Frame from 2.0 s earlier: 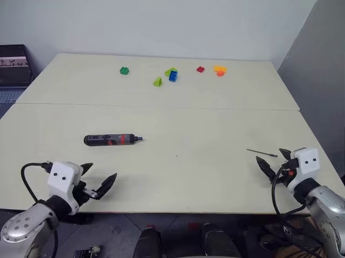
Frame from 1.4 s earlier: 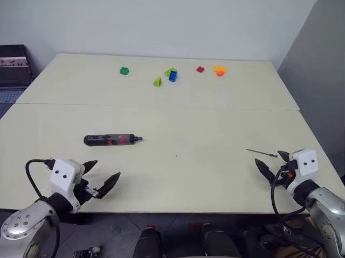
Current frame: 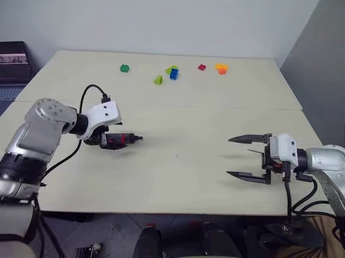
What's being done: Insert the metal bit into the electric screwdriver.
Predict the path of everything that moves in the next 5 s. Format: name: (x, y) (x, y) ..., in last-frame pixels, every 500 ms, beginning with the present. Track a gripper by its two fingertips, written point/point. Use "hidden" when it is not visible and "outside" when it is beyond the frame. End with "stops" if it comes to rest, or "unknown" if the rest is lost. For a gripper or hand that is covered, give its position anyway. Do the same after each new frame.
black and red electric screwdriver: (112, 140) (112, 140) (112, 140) (112, 140) (112, 140) (112, 140) (130, 127) (166, 118) (172, 124) (167, 130) (175, 109)
left gripper: (123, 124)/(127, 146) (123, 126)/(126, 147) (126, 123)/(126, 144) (132, 126)/(133, 146) (131, 128)/(132, 147) (129, 132)/(130, 145) (142, 115)/(147, 124) (171, 102)/(179, 109) (173, 108)/(182, 115) (166, 114)/(176, 121) (174, 94)/(184, 100)
right gripper: (226, 171)/(228, 140) (225, 171)/(225, 139) (220, 168)/(220, 134) (220, 169)/(219, 136) (221, 169)/(219, 137) (221, 171)/(219, 138) (223, 170)/(222, 138) (219, 150)/(225, 120) (214, 139)/(223, 111) (212, 144)/(220, 115) (212, 148)/(220, 120)

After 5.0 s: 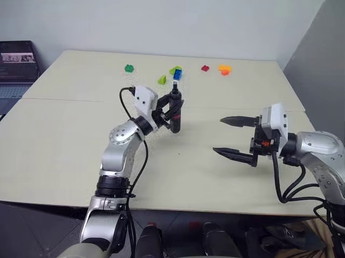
black and red electric screwdriver: (175, 109) (171, 118) (172, 119) (185, 117) (182, 123) (188, 129) (188, 129) (188, 129) (183, 124) (178, 118) (174, 114)
long thin metal bit: hidden hidden hidden (263, 153) (263, 153) (263, 153) (263, 153) (263, 152) (240, 119) (217, 85) (195, 62)
left gripper: (174, 94)/(184, 100) (168, 105)/(178, 111) (169, 105)/(180, 111) (183, 103)/(193, 110) (180, 110)/(190, 117) (186, 115)/(196, 123) (185, 115)/(196, 123) (185, 115)/(196, 123) (180, 110)/(191, 117) (174, 105)/(186, 110) (170, 101)/(182, 106)
right gripper: (212, 148)/(220, 120) (213, 153)/(221, 126) (213, 150)/(221, 124) (220, 153)/(227, 128) (233, 155)/(239, 131) (260, 160)/(260, 139) (267, 159)/(267, 140) (266, 157)/(266, 147) (241, 125)/(241, 118) (217, 94)/(217, 89) (194, 72)/(194, 69)

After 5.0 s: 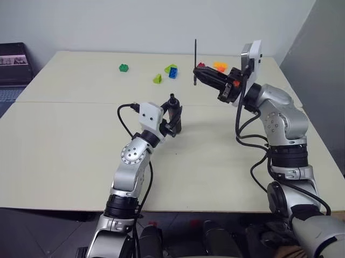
black and red electric screwdriver: (174, 114) (182, 117) (191, 129) (196, 138) (198, 140) stops
long thin metal bit: (195, 62) (194, 64) (202, 74) (199, 83) (201, 89) (204, 93) (202, 99) (201, 101) (204, 101) (203, 103) (201, 103)
left gripper: (170, 101)/(182, 106) (178, 104)/(190, 110) (190, 115)/(200, 123) (197, 124)/(206, 134) (199, 127)/(207, 137) (199, 127)/(207, 138) stops
right gripper: (194, 72)/(194, 69) (191, 74)/(191, 70) (199, 85)/(199, 81) (197, 93)/(197, 90) (199, 99)/(199, 95) (201, 102)/(202, 99) (200, 107)/(200, 104) (199, 109)/(200, 106) (200, 111)/(201, 108) stops

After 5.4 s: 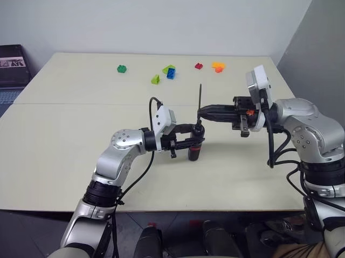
long thin metal bit: (199, 103) (201, 101) (203, 100) (203, 99) (202, 100) (205, 95) (207, 93) (205, 97) (203, 101) (203, 103) (204, 104)
right gripper: (197, 113)/(198, 110) (199, 112)/(199, 108) (201, 110)/(201, 107) (201, 109)/(201, 106) (200, 111)/(200, 108) (202, 107)/(202, 104) (203, 105)/(204, 102) (202, 109)/(202, 106) (201, 112)/(201, 109) stops

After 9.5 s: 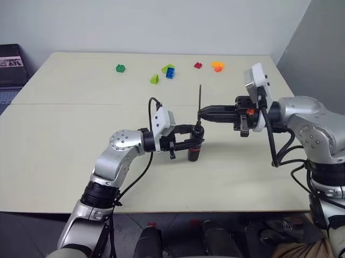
long thin metal bit: (199, 104) (201, 103) (203, 95) (202, 100) (202, 103) (202, 106) (199, 106) (201, 105) (199, 103) stops

